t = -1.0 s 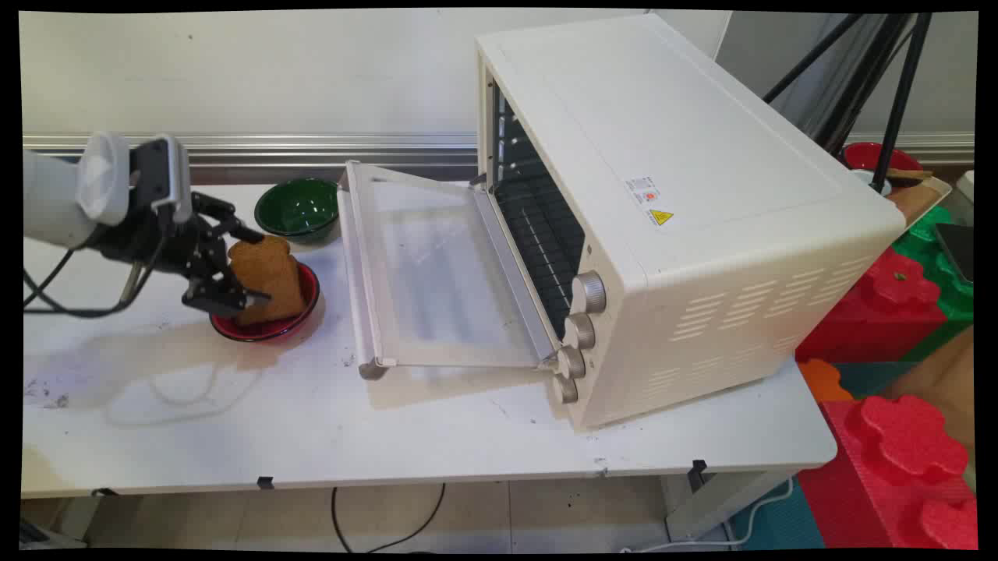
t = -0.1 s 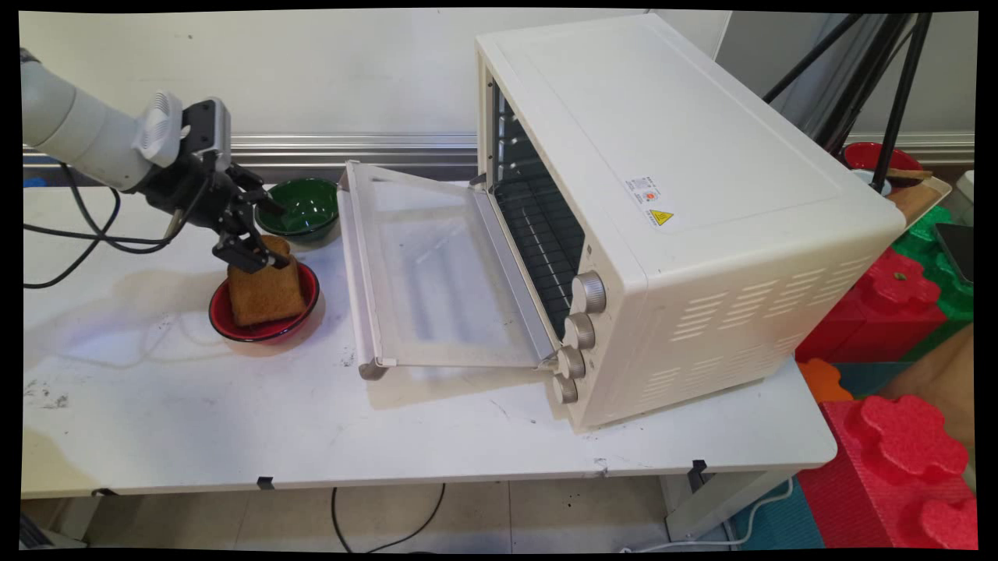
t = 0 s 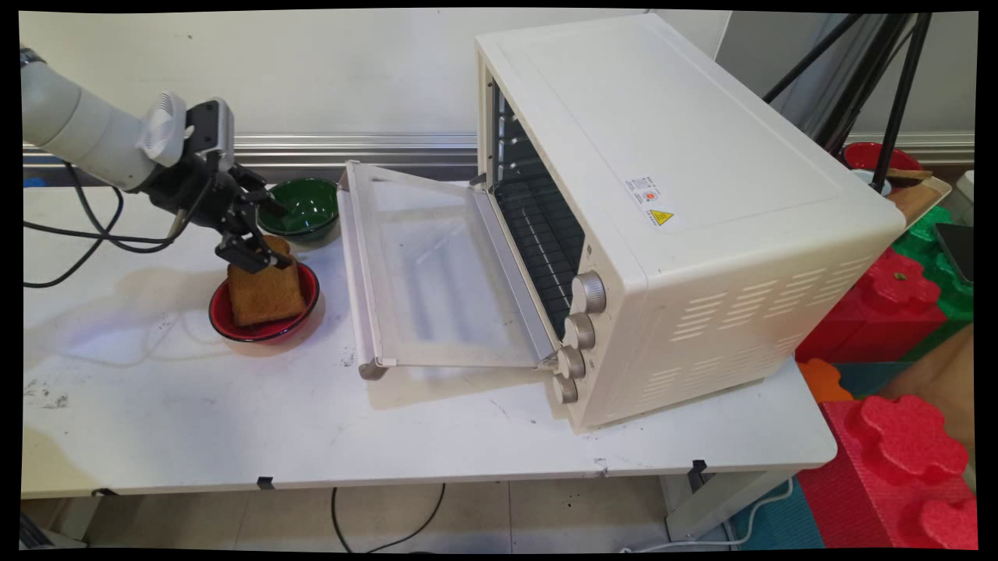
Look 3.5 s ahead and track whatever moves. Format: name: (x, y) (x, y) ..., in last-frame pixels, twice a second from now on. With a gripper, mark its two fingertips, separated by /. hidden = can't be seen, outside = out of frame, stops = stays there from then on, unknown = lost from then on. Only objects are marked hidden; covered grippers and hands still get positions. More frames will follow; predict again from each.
glass toaster oven door: (440, 271) (440, 271) (440, 271) (443, 268) (446, 265) (457, 254) (474, 237) (490, 221)
black robot gripper: (287, 212)/(290, 263) (309, 236)/(311, 257) (331, 246)/(326, 254) (342, 240)/(338, 248) (353, 235)/(349, 242) (370, 215)/(367, 224) (392, 187)/(389, 196) (413, 159)/(410, 169)

